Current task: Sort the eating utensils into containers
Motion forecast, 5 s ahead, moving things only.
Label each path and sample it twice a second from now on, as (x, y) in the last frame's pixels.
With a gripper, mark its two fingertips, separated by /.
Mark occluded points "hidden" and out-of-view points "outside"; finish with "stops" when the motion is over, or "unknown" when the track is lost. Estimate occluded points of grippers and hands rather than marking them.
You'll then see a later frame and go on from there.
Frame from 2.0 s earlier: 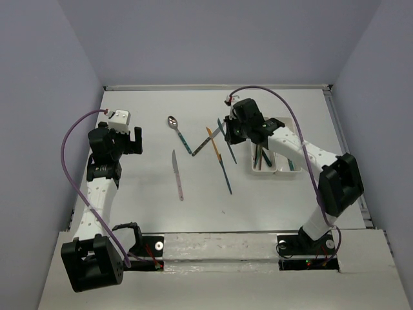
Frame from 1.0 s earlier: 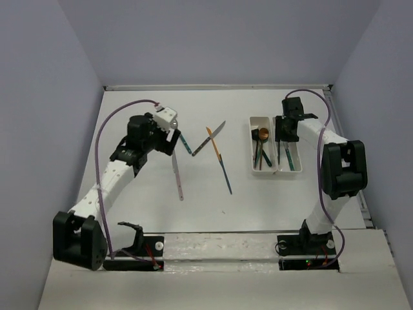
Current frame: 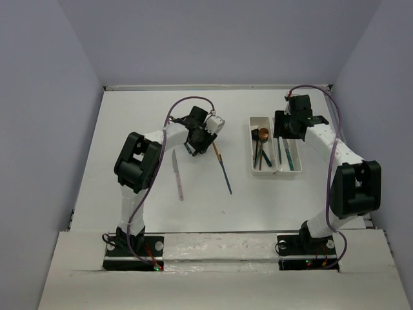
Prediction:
steel knife with dark handle: (209, 138) (213, 140) (218, 103) (214, 101) (213, 101) (215, 108) (290, 130) (284, 144) (284, 149) stops
robot's left gripper: (201, 146)/(207, 152) (205, 148)/(206, 149) (206, 120)/(207, 120) (201, 123)/(202, 123) (200, 121)/(201, 122) (187, 118)/(205, 130) (151, 129)/(171, 139) (140, 138)/(160, 147) (127, 144)/(148, 151) (122, 149)/(143, 155) (122, 149)/(144, 155)
robot's right gripper: (275, 135)/(286, 135) (274, 134)/(285, 134) (237, 122)/(248, 120) (211, 112)/(219, 113) (200, 112)/(206, 114) (208, 115)/(209, 115) (291, 132)/(291, 132) (285, 141)/(295, 140) (238, 127)/(249, 124) (208, 145)/(219, 140) (212, 147)/(219, 143)

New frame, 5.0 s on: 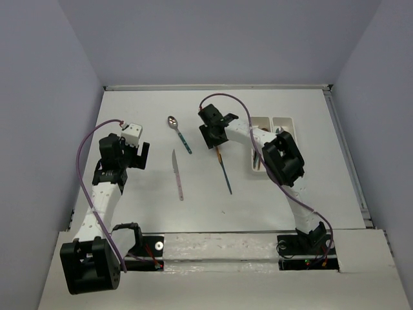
orange plastic knife: (216, 145) (215, 146) (223, 106) (285, 147) (281, 146) stops
dark blue plastic knife: (225, 174) (225, 174) (225, 174) (225, 174) (225, 174) (225, 174) (225, 174) (224, 166) (236, 146) (269, 144) (279, 147)
robot's right gripper: (212, 147)/(219, 143) (214, 146)/(214, 146) (225, 106)/(225, 106) (284, 134)/(284, 134) (280, 139)/(291, 138) (215, 152)/(233, 143) (223, 178)/(231, 173) (224, 177)/(224, 177) (261, 111)/(261, 111) (284, 140)/(284, 140) (275, 134)/(293, 132)

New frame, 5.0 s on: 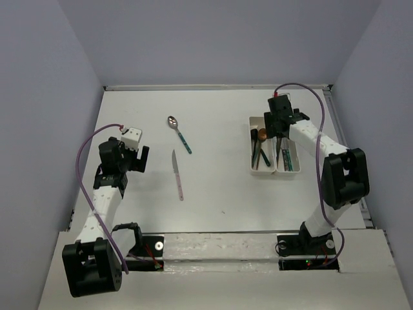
steel spoon with green handle: (179, 134) (179, 134) (179, 134) (179, 135) (183, 142) (206, 164) (216, 167) (245, 154) (259, 149) stops
robot's left gripper: (122, 151)/(143, 157) (122, 152)/(143, 158) (123, 153)/(144, 159) (123, 153)/(144, 159) (123, 153)/(144, 159) (122, 152)/(143, 158) (120, 151)/(142, 157) (120, 151)/(142, 157) (127, 152)/(147, 158) (166, 157)/(183, 169) (170, 168)/(189, 170)
robot's right gripper: (275, 134)/(293, 132) (183, 112)/(197, 105) (182, 138)/(190, 131) (181, 143)/(187, 138) (192, 151)/(192, 151) (214, 180)/(217, 179) (215, 173)/(215, 173) (255, 134)/(255, 134) (260, 148)/(264, 147) (256, 146)/(268, 145) (258, 146)/(270, 145)

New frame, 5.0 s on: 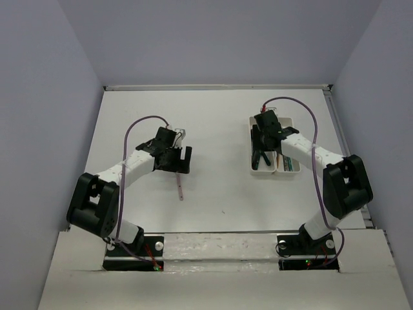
steel knife with pink handle: (177, 175) (181, 175) (186, 174) (187, 174) (187, 174) (187, 174) (189, 170) (197, 149) (203, 137) (220, 122) (238, 106)
robot's left gripper: (170, 168)/(189, 171) (178, 172)/(185, 172) (186, 167)/(186, 167) (177, 161)/(187, 165) (177, 168)/(185, 185) (181, 175)/(183, 180) (185, 174)/(185, 174) (193, 154)/(193, 154) (195, 148)/(195, 148) (194, 148)/(194, 148) (179, 142)/(195, 156)
robot's right gripper: (258, 146)/(271, 146) (260, 148)/(272, 148) (260, 149)/(273, 148) (260, 147)/(272, 146) (257, 147)/(269, 146) (256, 149)/(268, 147) (247, 151)/(258, 150) (205, 144)/(219, 143) (194, 135)/(203, 136) (190, 140)/(190, 140) (218, 115)/(218, 115)

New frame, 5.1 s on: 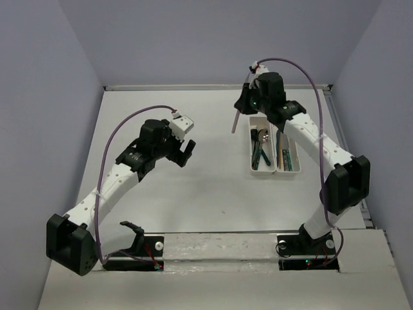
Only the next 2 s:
steel knife with pink handle: (241, 103) (281, 123) (288, 148) stops
robot's left gripper: (174, 140)/(191, 154) (155, 144)/(173, 155) (153, 145)/(172, 156) (141, 145)/(162, 154) (122, 150)/(145, 154)
robot's right gripper: (235, 106)/(235, 106) (289, 128)/(289, 128) (282, 140)/(293, 139) (306, 115)/(327, 120) (328, 137)/(342, 152)

